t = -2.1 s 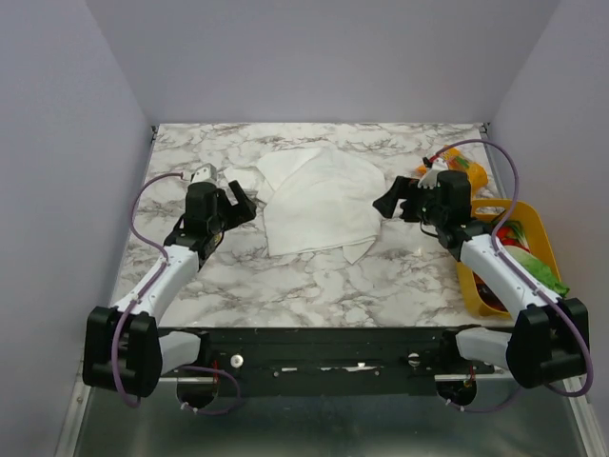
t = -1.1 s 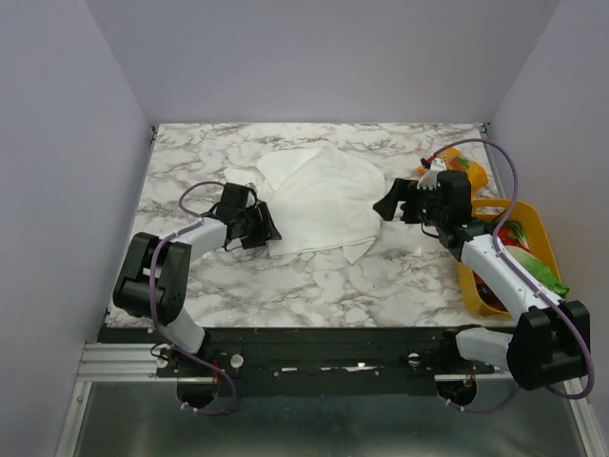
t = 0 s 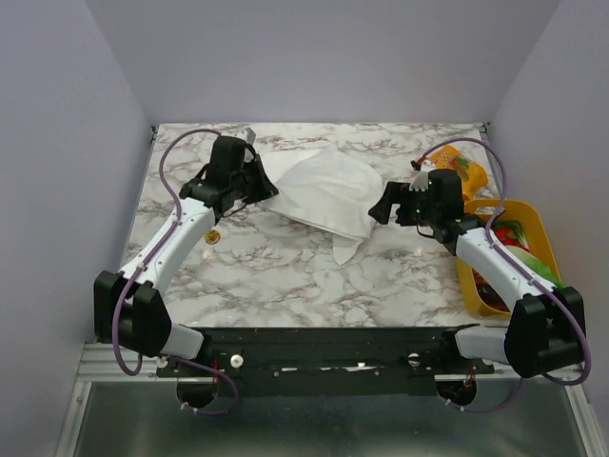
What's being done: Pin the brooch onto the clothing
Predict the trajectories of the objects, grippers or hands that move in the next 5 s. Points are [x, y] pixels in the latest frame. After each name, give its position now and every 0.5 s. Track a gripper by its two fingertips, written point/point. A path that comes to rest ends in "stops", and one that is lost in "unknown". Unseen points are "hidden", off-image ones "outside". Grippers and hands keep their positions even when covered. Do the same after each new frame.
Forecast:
white T-shirt with daisy print: [318, 193] [302, 193] [288, 185] [290, 176] [290, 174] [291, 195] [291, 193] [291, 193] [292, 194] [293, 197] [295, 202]
robot's left gripper: [276, 192]/[276, 192] [280, 139]/[280, 139] [284, 113]/[284, 113] [283, 81]/[283, 81] [290, 80]/[290, 80] [242, 140]/[242, 140] [236, 139]/[236, 139] [236, 138]/[236, 138] [234, 137]/[234, 137] [234, 146]/[234, 146] [232, 182]/[232, 182]
robot's right gripper: [370, 212]/[395, 212] [336, 242]/[360, 236] [319, 252]/[345, 246] [317, 244]/[344, 239] [288, 256]/[314, 246] [275, 247]/[302, 236] [270, 256]/[293, 242] [261, 244]/[281, 232] [273, 237]/[274, 236] [325, 243]/[325, 243] [299, 260]/[314, 256]

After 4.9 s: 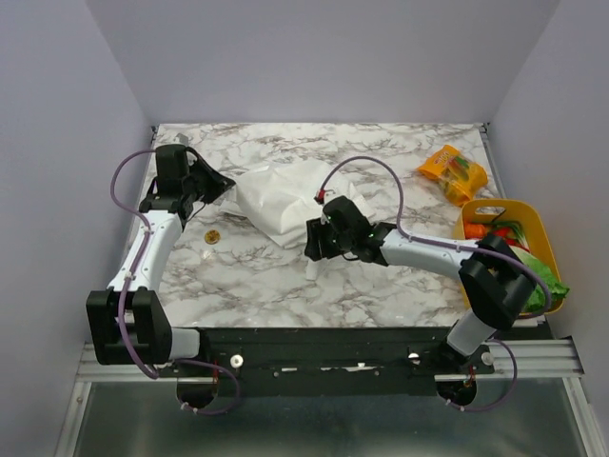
white T-shirt with daisy print: [295, 202] [296, 201] [295, 201] [298, 202] [304, 204] [312, 207] [312, 207] [312, 207] [309, 203] [320, 202] [328, 194]
robot's left gripper: [233, 181]/[233, 181] [233, 174]/[233, 174] [234, 166]/[234, 166] [235, 162]/[235, 162] [240, 175]/[240, 175] [266, 210]/[266, 210] [265, 204]/[265, 204] [264, 201]/[264, 201] [251, 159]/[251, 159] [178, 92]/[178, 92] [213, 74]/[213, 74]
robot's right gripper: [306, 252]/[321, 247] [285, 258]/[300, 259] [291, 240]/[304, 246] [297, 241]/[297, 241] [356, 234]/[356, 234] [360, 248]/[369, 252] [351, 249]/[366, 255] [356, 257]/[358, 258] [385, 199]/[385, 199] [491, 151]/[491, 151] [474, 118]/[474, 118]

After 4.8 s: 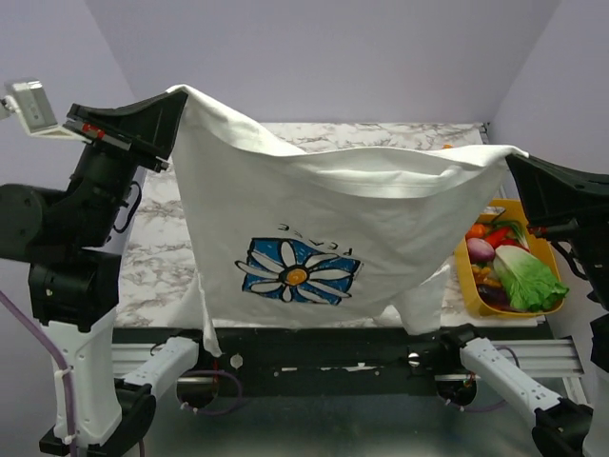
white T-shirt with daisy print: [328, 224] [327, 147] [325, 88] [318, 164] [314, 194] [311, 205] [309, 214] [310, 222] stops
robot's left gripper: [182, 87]/[182, 87] [242, 47]/[242, 47] [211, 21]/[211, 21] [234, 196]/[234, 196] [234, 246]/[234, 246] [232, 266]/[232, 266] [227, 283]/[227, 283] [215, 289]/[233, 273] [229, 255]/[241, 246] [310, 270]/[310, 270] [331, 296]/[331, 296]
robot's right gripper: [513, 147]/[513, 147] [424, 72]/[424, 72] [450, 18]/[450, 18] [400, 220]/[400, 220] [409, 250]/[409, 250] [410, 272]/[410, 272] [409, 285]/[409, 285] [401, 296]/[413, 303] [398, 278]/[412, 285] [389, 284]/[389, 284] [385, 293]/[385, 293]

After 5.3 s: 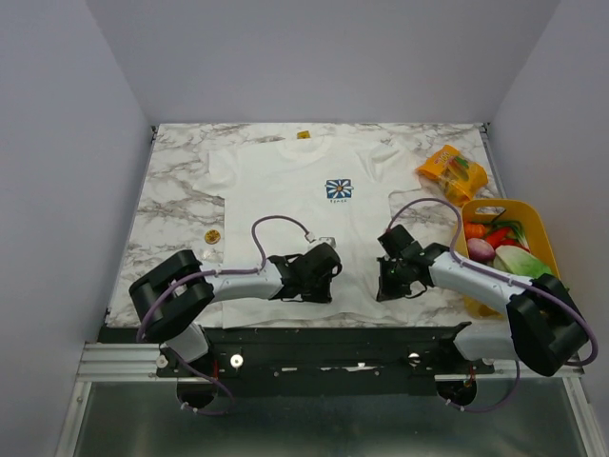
robot's left gripper: [330, 300]/[330, 300] [322, 316]/[322, 316] [324, 266]/[324, 266] [242, 215]/[262, 206] [196, 239]/[207, 223] [195, 245]/[203, 232] [199, 236]/[199, 236] [201, 232]/[201, 232] [202, 233]/[202, 233] [203, 237]/[206, 233] [202, 242]/[206, 238]
robot's right gripper: [379, 298]/[379, 298] [389, 308]/[389, 308] [377, 273]/[381, 273] [322, 230]/[343, 225] [256, 218]/[269, 212] [223, 228]/[231, 225] [218, 234]/[225, 233] [216, 239]/[223, 238] stops

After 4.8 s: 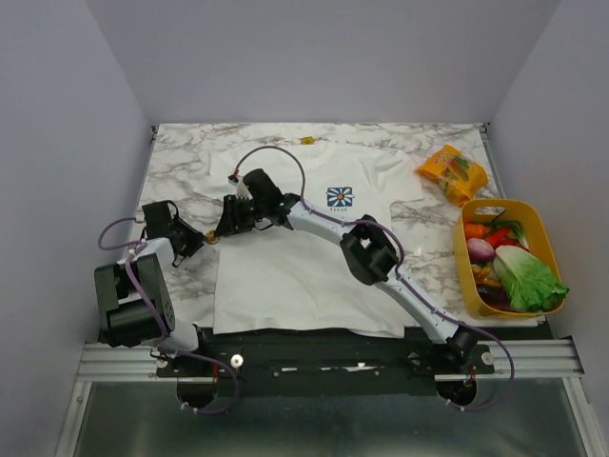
robot's left gripper: [203, 241]/[206, 237] [202, 244]/[206, 239] [201, 245]/[204, 240] [200, 247]/[204, 241] [196, 242]/[203, 231] [201, 234]/[208, 223] [206, 233]/[213, 224] [207, 240]/[214, 231] [210, 246]/[216, 238] [209, 252]/[216, 244] [208, 252]/[214, 244]
robot's right gripper: [215, 237]/[222, 237] [216, 238]/[224, 235] [214, 234]/[221, 231] [209, 228]/[215, 225] [211, 235]/[218, 233] [213, 240]/[220, 239] [214, 240]/[221, 240] [216, 241]/[222, 241] [217, 244]/[225, 244] [231, 245]/[234, 244] [232, 248]/[232, 248]

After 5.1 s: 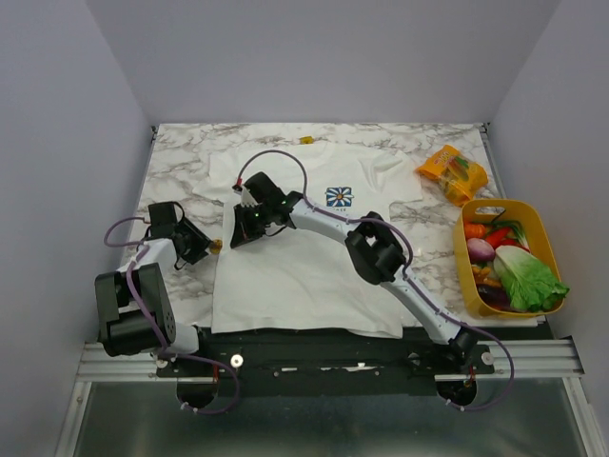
round gold brooch: [215, 246] [214, 245] [214, 243] [218, 240] [219, 246] [213, 238] [224, 218] [283, 211] [301, 214] stops
robot's left gripper: [207, 251]/[214, 243] [206, 245]/[213, 237] [214, 238]/[220, 233] [218, 234]/[224, 230] [221, 241]/[221, 240] [200, 235]/[200, 235] [225, 207]/[225, 207] [291, 201]/[291, 201] [304, 207]/[304, 207] [308, 211]/[308, 211] [297, 203]/[307, 209]
robot's right gripper: [232, 248]/[232, 248] [230, 247]/[230, 247] [228, 248]/[228, 248] [227, 248]/[227, 248] [226, 248]/[227, 248] [224, 249]/[227, 248] [272, 223]/[287, 222] [305, 218]/[314, 212] [309, 217]/[313, 210] [310, 214]/[310, 212] [311, 213]/[311, 213]

